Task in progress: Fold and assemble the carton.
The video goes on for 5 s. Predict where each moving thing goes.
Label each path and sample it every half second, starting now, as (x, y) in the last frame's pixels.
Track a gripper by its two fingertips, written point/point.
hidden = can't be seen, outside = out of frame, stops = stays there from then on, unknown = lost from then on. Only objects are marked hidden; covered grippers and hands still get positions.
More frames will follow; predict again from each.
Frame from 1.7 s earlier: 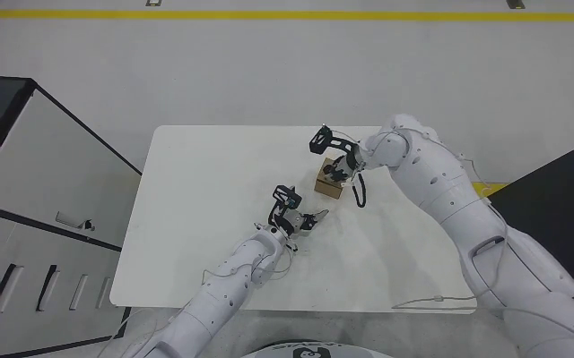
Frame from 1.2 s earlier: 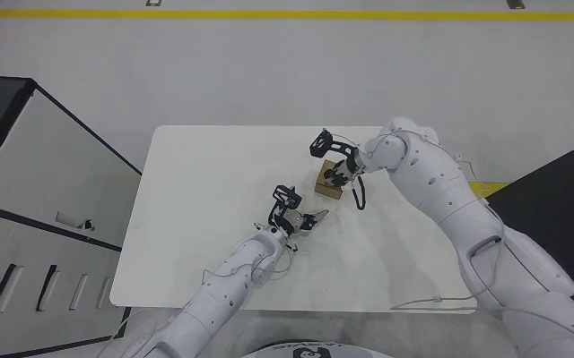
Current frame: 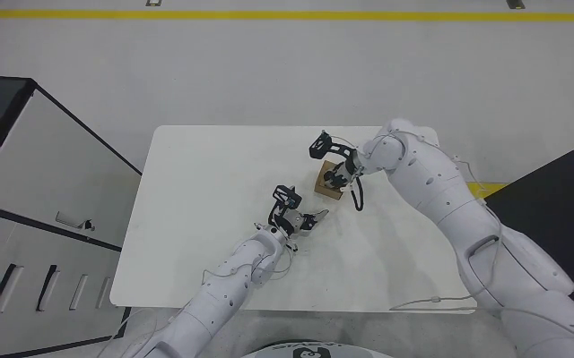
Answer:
brown cardboard carton: (330, 180) (331, 180) (332, 179) (330, 179) (328, 181) (326, 182) (323, 183) (318, 186) stops
robot's left gripper: (291, 188)/(329, 213) (291, 188)/(329, 213) (291, 188)/(329, 213) (291, 188)/(329, 213) (291, 188)/(329, 213) (291, 188)/(329, 213) (291, 188)/(329, 213) (291, 188)/(329, 213) (287, 186)/(325, 211) (267, 179)/(306, 209) (262, 180)/(301, 210)
robot's right gripper: (328, 185)/(328, 184) (321, 180)/(339, 161) (331, 169)/(353, 160) (331, 170)/(351, 162) (329, 178)/(348, 170) (332, 171)/(351, 161) (324, 179)/(340, 170) (319, 186)/(333, 178) (328, 174)/(340, 163) (329, 175)/(339, 158) (326, 184)/(335, 150)

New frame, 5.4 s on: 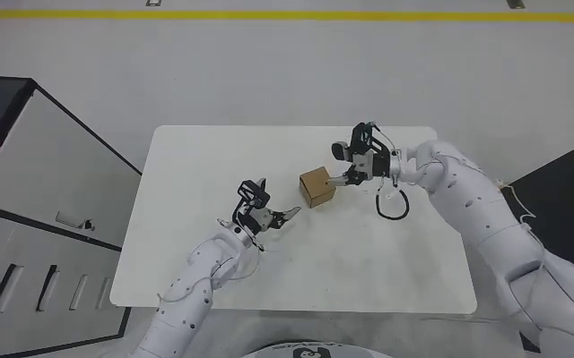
robot's right gripper: (326, 186)/(334, 148) (335, 197)/(341, 154) (346, 208)/(345, 162) (338, 210)/(338, 164) (334, 204)/(336, 158) (324, 203)/(326, 158) (321, 206)/(321, 161) (321, 211)/(322, 166) (325, 209)/(324, 162) (323, 209)/(321, 162) (319, 211)/(317, 164)

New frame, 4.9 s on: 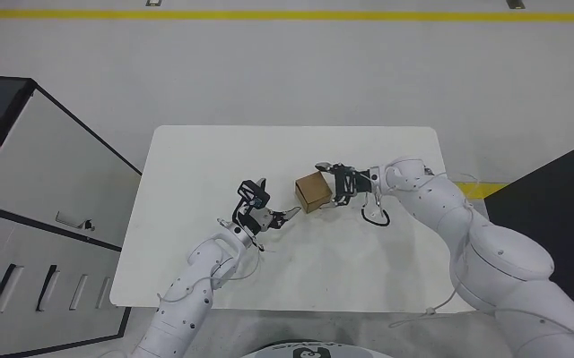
brown cardboard carton: (314, 192) (312, 197) (312, 202) (312, 204) (312, 205) (312, 205) (312, 205) (312, 205) (312, 208) (309, 217) (307, 219)
robot's left gripper: (262, 180)/(301, 210) (262, 180)/(301, 210) (262, 180)/(301, 210) (262, 180)/(301, 210) (262, 180)/(301, 210) (251, 179)/(289, 211) (244, 185)/(276, 223) stops
robot's right gripper: (319, 210)/(317, 163) (319, 218)/(316, 171) (321, 221)/(317, 174) (324, 219)/(323, 172) (323, 218)/(323, 171) (326, 218)/(323, 170) (326, 219)/(321, 172) (321, 222)/(315, 175) (317, 226)/(311, 180) (319, 237)/(311, 191) (317, 235)/(311, 187)

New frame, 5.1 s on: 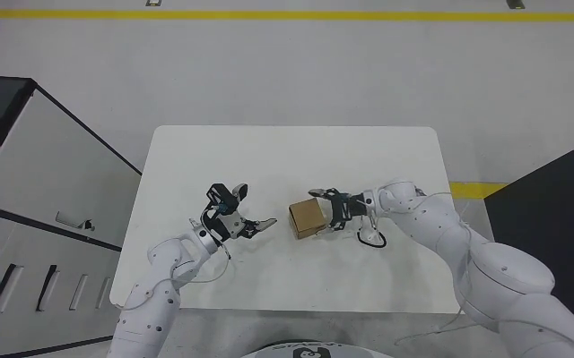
brown cardboard carton: (307, 218) (307, 219) (306, 220) (306, 220) (305, 219) (304, 218) (312, 203) (322, 184) (318, 175) (315, 165) (322, 161)
robot's right gripper: (316, 236)/(310, 189) (315, 240)/(308, 193) (313, 239)/(306, 192) (312, 239)/(304, 192) (309, 239)/(303, 195) (307, 235)/(302, 198) (314, 215)/(315, 179) (324, 198)/(326, 163) (317, 178)/(317, 135) (322, 186)/(315, 130) (335, 186)/(328, 117)

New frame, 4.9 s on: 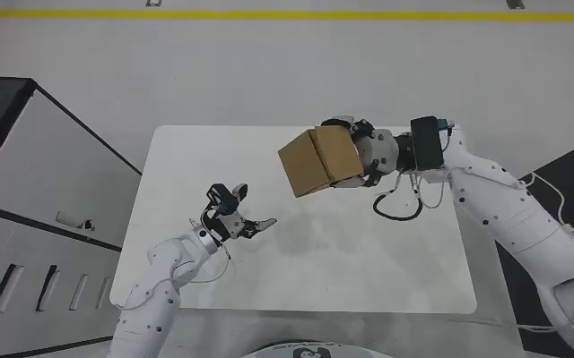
brown cardboard carton: (321, 161) (327, 160) (330, 160) (326, 161) (321, 161) (302, 140) (308, 123) (315, 115) (314, 117) (322, 124) (342, 125)
robot's right gripper: (330, 186)/(323, 121) (343, 189)/(332, 111) (356, 188)/(335, 117) (355, 187)/(334, 117) (342, 194)/(318, 127) (319, 144)/(294, 117) (340, 137)/(289, 124) (349, 116)/(292, 120) (353, 106)/(272, 141) (355, 110)/(272, 155) (370, 110)/(290, 156)

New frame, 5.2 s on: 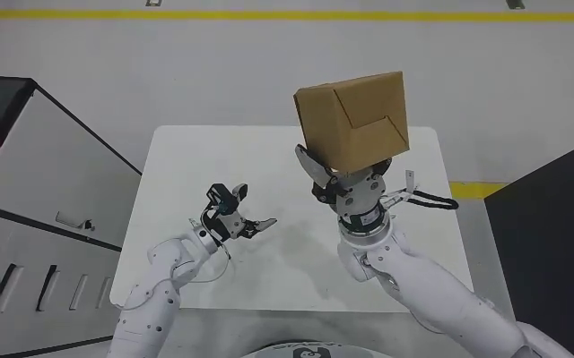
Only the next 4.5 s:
brown cardboard carton: (352, 123) (356, 131) (366, 141) (345, 144) (331, 146) (321, 151) (312, 156) (318, 132) (333, 100) (329, 106)
robot's right gripper: (379, 110)/(301, 155) (382, 117)/(309, 167) (386, 126)/(330, 181) (370, 122)/(301, 177) (354, 125)/(284, 178) (362, 156)/(287, 182) (348, 154)/(289, 166) (341, 140)/(309, 131) (335, 127)/(347, 86) (322, 143)/(356, 81)

